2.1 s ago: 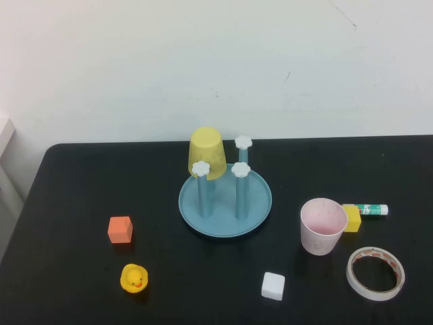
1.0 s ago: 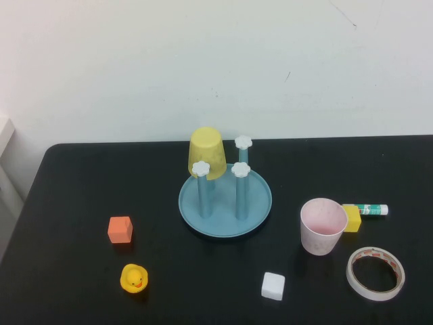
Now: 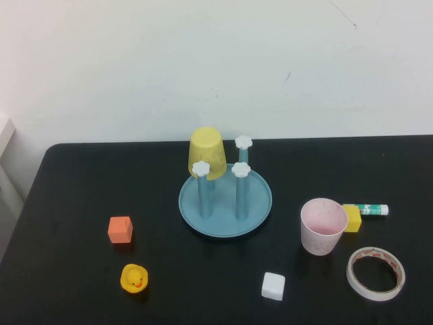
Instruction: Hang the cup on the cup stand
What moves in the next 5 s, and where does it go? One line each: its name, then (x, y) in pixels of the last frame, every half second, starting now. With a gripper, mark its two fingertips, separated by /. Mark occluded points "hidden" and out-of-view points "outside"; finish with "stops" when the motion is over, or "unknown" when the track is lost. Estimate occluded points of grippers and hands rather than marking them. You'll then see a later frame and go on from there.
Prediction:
pink cup: (323, 226) (323, 226) (323, 226) (323, 226) (322, 217) (317, 173) (186, 162) (132, 169) (124, 147) (113, 141) (105, 151)
robot's left gripper: outside outside outside outside outside outside (20, 242)/outside (89, 250)/(75, 193) (104, 192)/(90, 131) (100, 160)/(93, 99) (86, 154)/(89, 105)
robot's right gripper: outside outside outside (343, 218)/(357, 207) (327, 227)/(342, 218) (328, 167)/(329, 166) (185, 130)/(186, 129) (140, 152)/(141, 151) (136, 128)/(137, 127) (122, 121)/(123, 119) (109, 138)/(110, 135)

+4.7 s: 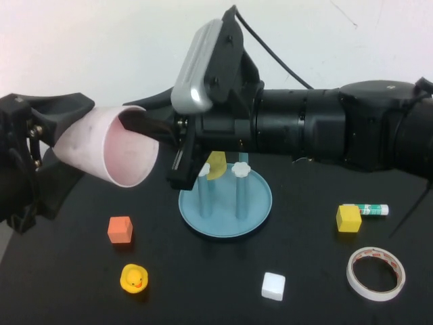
pink cup: (108, 145) (102, 154) (98, 151) (94, 151) (92, 159) (97, 152) (102, 146) (112, 138) (128, 128) (143, 117) (167, 112)
robot's left gripper: (93, 155)/(94, 102) (86, 153)/(88, 105) (78, 146)/(83, 105) (79, 123)/(90, 85) (94, 134)/(102, 81) (92, 134)/(102, 82) (87, 130)/(99, 79) (88, 125)/(98, 85) (89, 116)/(109, 87) (87, 61)/(124, 63) (191, 73)/(212, 105)
robot's right gripper: (115, 129)/(116, 127) (109, 141)/(109, 138) (94, 167)/(99, 138) (98, 168)/(105, 144) (96, 156)/(99, 149) (104, 152)/(107, 147) (116, 141)/(119, 136) (120, 136)/(124, 132) (116, 152)/(134, 129) (214, 226)/(221, 200) (291, 271)/(291, 271)

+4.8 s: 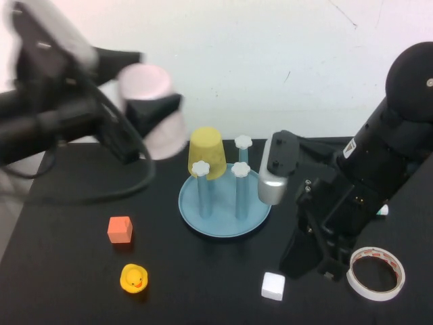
pink cup: (153, 111) (188, 114) (223, 116) (246, 121) (248, 126) (248, 129) (248, 129) (250, 131) (245, 120) (239, 108) (173, 117)
robot's left gripper: (151, 66)/(181, 97) (213, 66)/(229, 93) (250, 75)/(261, 102) (250, 97)/(261, 120) (255, 96)/(268, 119) (259, 102)/(272, 121) (258, 101)/(270, 122) (261, 102)/(272, 124) (261, 102)/(272, 124) (243, 77)/(253, 94) (179, 90)/(189, 98)
robot's right gripper: (286, 272)/(286, 270) (294, 268)/(294, 268) (294, 269)/(294, 268) (283, 260)/(283, 260) (281, 259)/(281, 258) (277, 255)/(277, 254) (275, 254)/(275, 254) (274, 254)/(274, 254) (273, 259)/(273, 259) (271, 262)/(271, 261) (267, 254)/(267, 254)

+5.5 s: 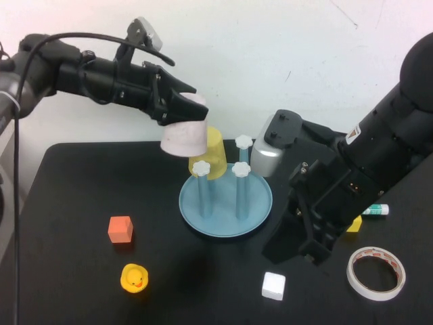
pink cup: (185, 125) (196, 143) (205, 159) (204, 173) (200, 190) stops
robot's left gripper: (199, 98)/(209, 113) (225, 112)/(231, 134) (222, 127)/(228, 149) (219, 140)/(228, 162) (200, 123)/(212, 144) outside outside outside outside outside outside
robot's right gripper: (269, 255)/(269, 255) (272, 257)/(272, 257) (272, 257)/(272, 257) (270, 253)/(270, 253) (306, 253)/(306, 253) (411, 189)/(411, 189) outside outside outside stops

